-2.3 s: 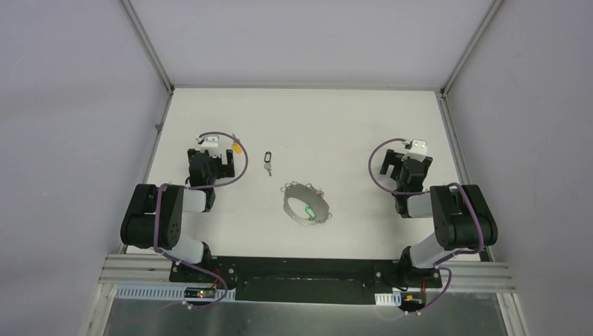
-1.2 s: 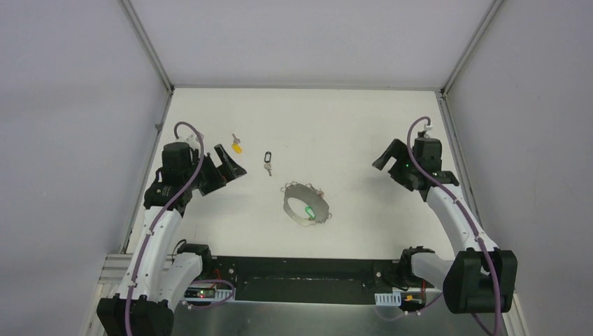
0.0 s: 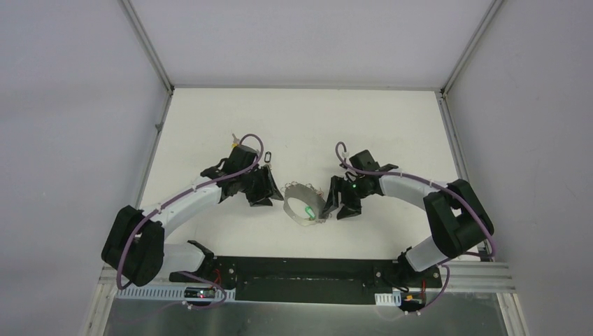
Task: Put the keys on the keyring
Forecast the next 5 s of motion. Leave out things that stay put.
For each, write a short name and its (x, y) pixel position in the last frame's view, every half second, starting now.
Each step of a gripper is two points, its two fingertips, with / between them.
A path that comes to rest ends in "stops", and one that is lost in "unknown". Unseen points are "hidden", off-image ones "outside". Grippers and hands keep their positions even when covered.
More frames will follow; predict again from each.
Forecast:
metal ring plate with small keyrings: (306, 203) (306, 203) (309, 203) (310, 204) (311, 205) (312, 211) stops
key with green tag: (309, 214) (309, 214) (315, 213) (318, 213) (321, 213) (324, 215) stops
robot's left gripper: (275, 200)/(282, 197) (281, 199)/(288, 196) (292, 207)/(296, 206) (289, 206)/(302, 204) (268, 194)/(281, 187) (256, 190)/(271, 183) (249, 202)/(270, 193) (262, 170)/(281, 167) (270, 169)/(286, 168) (277, 206)/(293, 205) (282, 202)/(296, 198)
robot's right gripper: (323, 213)/(336, 217) (324, 207)/(329, 209) (326, 197)/(330, 198) (327, 195)/(340, 196) (310, 212)/(313, 211) (316, 217)/(316, 217) (322, 220)/(325, 220) (332, 205)/(339, 206) (336, 205)/(344, 209) (333, 211)/(341, 216) (328, 214)/(338, 218)

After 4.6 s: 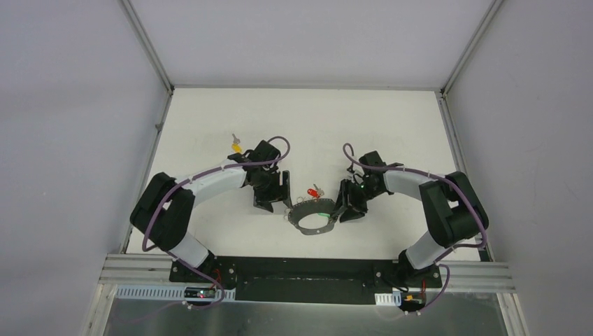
metal ring plate with small keyrings: (313, 215) (313, 215) (313, 215) (313, 215) (313, 216) (311, 216) (309, 216) (306, 214) (303, 203) (302, 198) (303, 195)
key with green tag: (326, 216) (326, 216) (326, 216) (326, 216) (326, 216) (325, 216) (323, 216) (320, 215) (312, 207) (312, 204) (314, 202)
robot's left gripper: (277, 208)/(292, 205) (285, 199)/(298, 196) (286, 201)/(295, 198) (280, 204)/(289, 200) (279, 204)/(288, 200) (277, 203)/(286, 199) (275, 205)/(284, 202) (271, 200)/(280, 198) (271, 190)/(280, 190) (281, 178)/(288, 185) (286, 169)/(291, 181)
robot's right gripper: (331, 216)/(339, 220) (324, 202)/(334, 205) (302, 182)/(308, 183) (298, 190)/(302, 191) (299, 198)/(303, 199) (297, 201)/(298, 201) (294, 203)/(295, 203) (295, 197)/(295, 197) (298, 181)/(298, 181) (306, 176)/(306, 176) (308, 174)/(308, 174)

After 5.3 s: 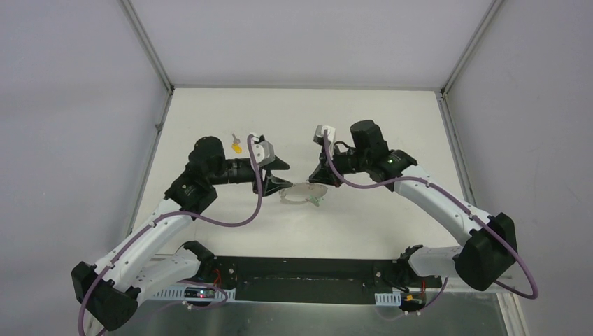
key with green tag: (315, 200) (312, 203) (313, 202) (312, 203) (313, 205) (315, 204) (319, 200) (322, 198) (320, 201) (314, 208) (316, 216)
robot's left gripper: (291, 166)/(294, 179) (295, 171)/(297, 179) (299, 179)/(300, 185) (303, 184)/(304, 186) (303, 182)/(303, 182) (297, 179)/(297, 179) (298, 173)/(298, 173) (299, 174)/(299, 174) (299, 174)/(299, 174) (298, 176)/(299, 178) (285, 171)/(289, 187)

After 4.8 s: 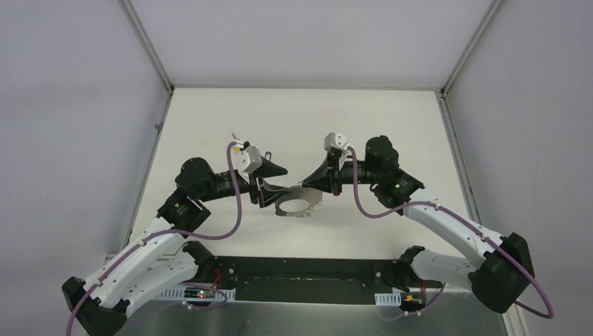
key with green tag: (309, 212) (317, 213) (319, 212) (319, 213) (320, 216) (320, 218) hidden hidden hidden hidden (318, 214)
robot's left gripper: (288, 171)/(293, 186) (286, 177)/(290, 192) (299, 186)/(300, 198) (304, 186)/(305, 197) (301, 181)/(303, 191) (304, 183)/(305, 193) (309, 187)/(309, 193) (307, 189)/(307, 194) (307, 192)/(307, 192) (306, 190)/(306, 190) (299, 190)/(299, 190)
robot's right gripper: (302, 183)/(302, 183) (304, 188)/(304, 188) (305, 190)/(305, 190) (308, 193)/(308, 193) (307, 194)/(307, 193) (307, 194)/(307, 194) (306, 193)/(306, 192) (305, 191)/(305, 191) (304, 191)/(304, 191) (304, 192)/(304, 190) (309, 195)/(310, 173)

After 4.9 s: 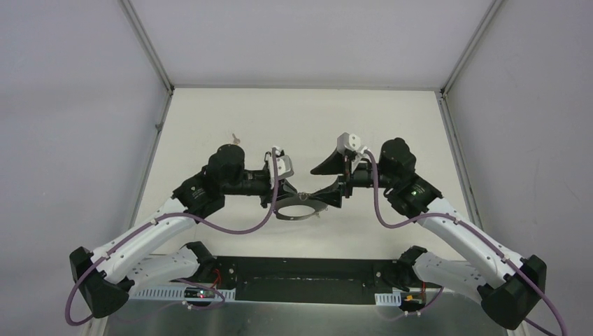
metal ring plate with small keyrings: (300, 206) (302, 193) (304, 196) (307, 202) (306, 211) (306, 211) (306, 212) (307, 214) (306, 215) (306, 212) (307, 209)
key with green tag: (318, 214) hidden hidden (331, 207) (334, 220) (326, 221) (320, 222) (326, 225) (328, 227) (328, 224) (328, 218)
robot's left gripper: (299, 191)/(299, 191) (302, 180)/(302, 180) (304, 181)/(304, 181) (302, 181)/(303, 192) (295, 179)/(296, 192) (302, 183)/(303, 192) (308, 193)/(308, 197) (309, 193)/(309, 193) (307, 191)/(307, 191) (303, 185)/(303, 185) (303, 184)/(303, 184)
robot's right gripper: (308, 195)/(310, 173) (308, 193)/(307, 180) (304, 188)/(303, 183) (304, 187)/(304, 186) (307, 193)/(307, 193) (307, 193)/(307, 193) (307, 193)/(307, 193) (307, 194)/(307, 194) (307, 200)/(307, 181) (308, 202)/(310, 176) (305, 202)/(308, 181)

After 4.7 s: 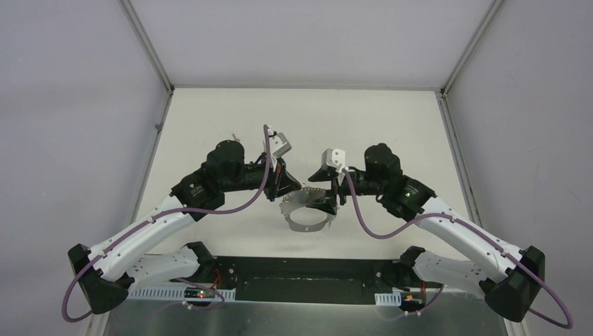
robot's left gripper: (303, 184)/(303, 184) (303, 184)/(303, 184) (304, 184)/(304, 184) (303, 186)/(303, 186) (301, 188)/(301, 188) (292, 186)/(296, 199) (294, 180)/(296, 190) (305, 176)/(307, 183) (298, 195)/(298, 201) (297, 182)/(298, 187) (306, 185)/(306, 187)
robot's right gripper: (305, 204)/(308, 181) (305, 199)/(308, 180) (306, 194)/(309, 180) (307, 191)/(308, 190) (308, 191)/(308, 191) (309, 192)/(310, 192) (309, 195)/(309, 195) stops

